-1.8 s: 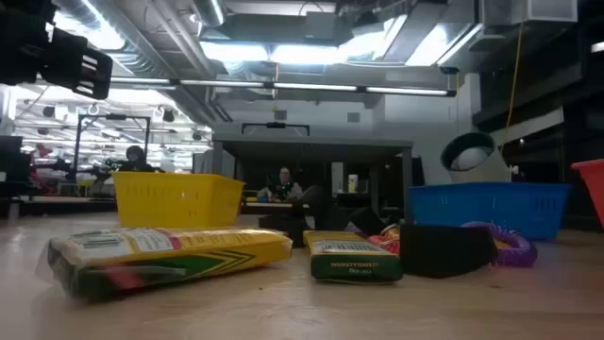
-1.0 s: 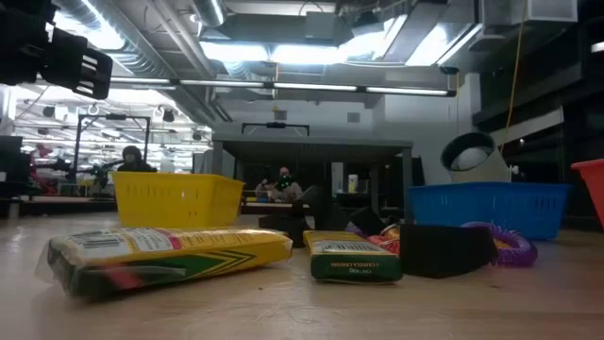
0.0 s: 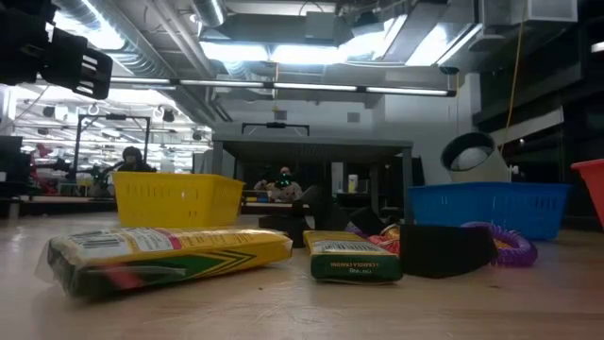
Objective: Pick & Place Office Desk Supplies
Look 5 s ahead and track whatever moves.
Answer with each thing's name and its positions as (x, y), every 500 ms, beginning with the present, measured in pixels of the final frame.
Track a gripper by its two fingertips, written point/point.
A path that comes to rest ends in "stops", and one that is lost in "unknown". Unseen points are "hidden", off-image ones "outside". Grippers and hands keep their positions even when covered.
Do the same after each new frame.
left gripper: outside outside outside outside (113, 65)/(125, 0) (113, 66)/(134, 0) (112, 67)/(143, 0) (114, 82)/(157, 19) outside outside outside
right gripper: outside outside outside (545, 48)/(545, 0) (537, 63)/(517, 0) (534, 47)/(516, 0) (530, 31)/(515, 0) (527, 29)/(514, 0) (522, 16)/(509, 0) (517, 3)/(505, 0) outside

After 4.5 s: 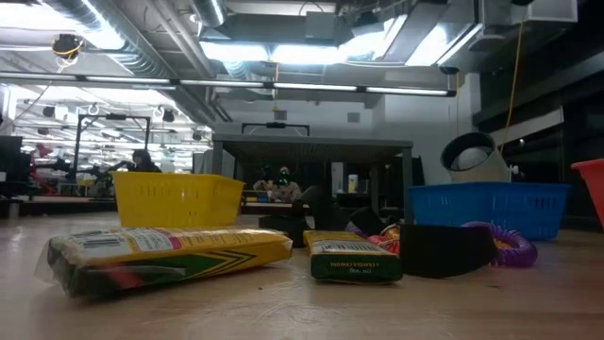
left gripper: outside outside outside (257, 87)/(288, 65) (235, 107)/(279, 75) (201, 184)/(269, 149) (211, 210)/(277, 183) (190, 219)/(255, 201) (194, 238)/(266, 223) (202, 246)/(285, 240) (206, 247)/(289, 243)

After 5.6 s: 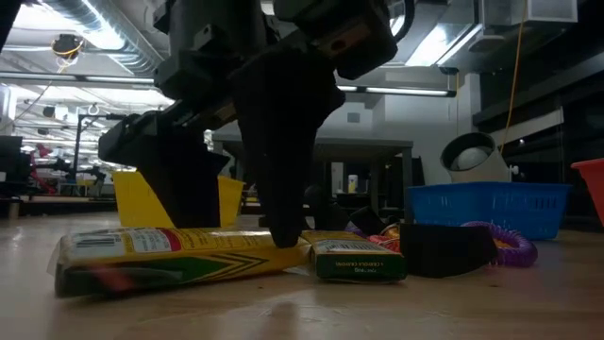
plastic-wrapped yellow crayon box: (175, 259) (168, 245) (189, 246) (263, 138) (268, 79) (214, 98) (213, 126) (197, 160) (180, 195) (170, 215) (170, 215)
small yellow and green crayon box: (353, 255) (353, 255) (366, 257) (379, 243) (387, 235) stops
wide black band: (447, 250) (447, 250) (447, 250) (457, 249) (463, 248) stops
orange spiral ring: (402, 243) (402, 243) (402, 243) (415, 245) (423, 246) stops
left gripper: (209, 248)/(286, 246) (213, 249)/(259, 258) (247, 256)/(293, 267) (287, 138)/(327, 146) (274, 74)/(303, 81) (219, 90)/(239, 99) (212, 110)/(235, 117) (197, 134)/(224, 135) (183, 158)/(213, 153) (185, 171)/(222, 162) (212, 165)/(259, 155)

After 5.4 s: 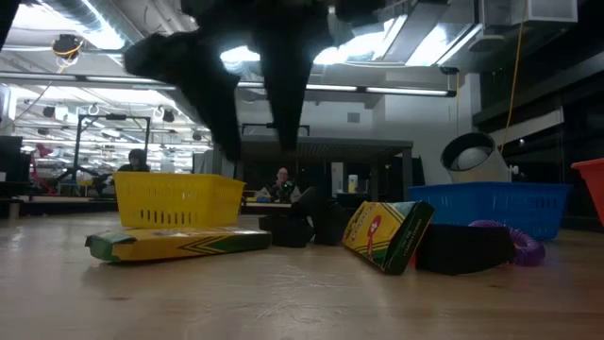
yellow crayon box with loose green flap: (177, 245) (177, 245) (182, 247) (191, 250) (232, 156) (256, 79) (229, 81) (255, 115) (224, 150) (192, 185) (181, 203)
left gripper: (234, 161)/(289, 150) (212, 178)/(279, 172) (202, 210)/(268, 215) (207, 242)/(259, 259) (237, 150)/(285, 166) (252, 77)/(293, 91) (225, 79)/(247, 91) (253, 110)/(272, 122) (223, 147)/(245, 154) (194, 184)/(218, 185) (184, 198)/(217, 195)

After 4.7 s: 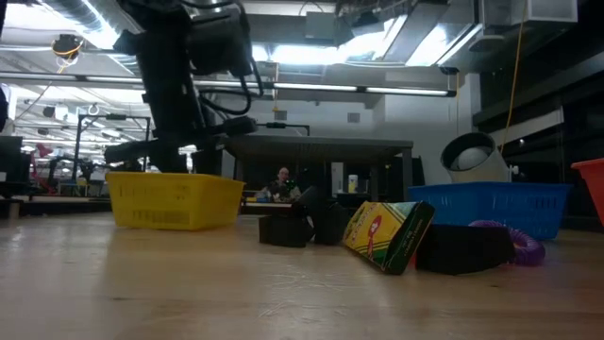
yellow crayon box with loose green flap: (179, 199) (182, 206) (189, 208) stops
yellow plastic basket: (174, 200) (178, 200) (187, 201) stops
left gripper: (182, 199)/(207, 197) (185, 197)/(225, 193) (237, 157)/(270, 134) (312, 98)/(347, 55) (344, 149)/(402, 110) (331, 161)/(395, 130) (329, 179)/(394, 154) (424, 99)/(462, 52) outside outside outside

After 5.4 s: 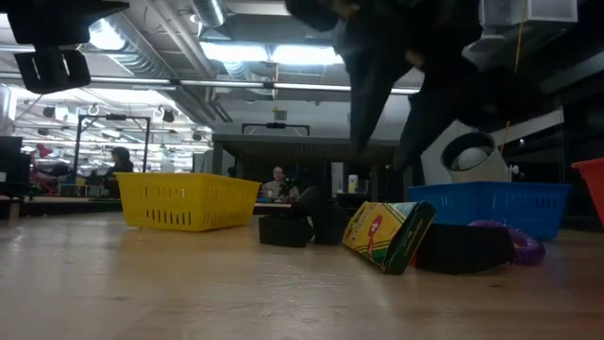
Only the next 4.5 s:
small yellow and green crayon box: (387, 235) (382, 241) (379, 245) (380, 251) (380, 251) (380, 251) (381, 252) (337, 233) (258, 247) (258, 247)
purple spiral ring: (506, 243) (509, 243) (511, 244) (518, 246) stops
black strap loop: (285, 231) (285, 231) (285, 231) (285, 231) (285, 231) (285, 231) (285, 231) (280, 231) (245, 218) (223, 212)
black strap loop: (321, 215) (321, 215) (321, 215) (321, 215) (321, 215) (321, 215) (319, 215) (306, 214) (255, 205) (137, 213)
left gripper: (130, 5)/(113, 0) (128, 22)/(112, 0) (128, 38)/(111, 0) (125, 69)/(125, 25) (118, 83)/(125, 41) (128, 110)/(134, 66) (136, 131)/(144, 85) (139, 127)/(146, 78) (157, 133)/(166, 89) (180, 105)/(186, 58)
right gripper: (398, 169)/(357, 151) (391, 199)/(349, 183) (403, 221)/(362, 209) (403, 234)/(362, 227) (396, 228)/(358, 218) (386, 227)/(343, 220) (383, 234)/(332, 235) (357, 236)/(304, 238) (253, 205)/(211, 193) (188, 132)/(165, 94)

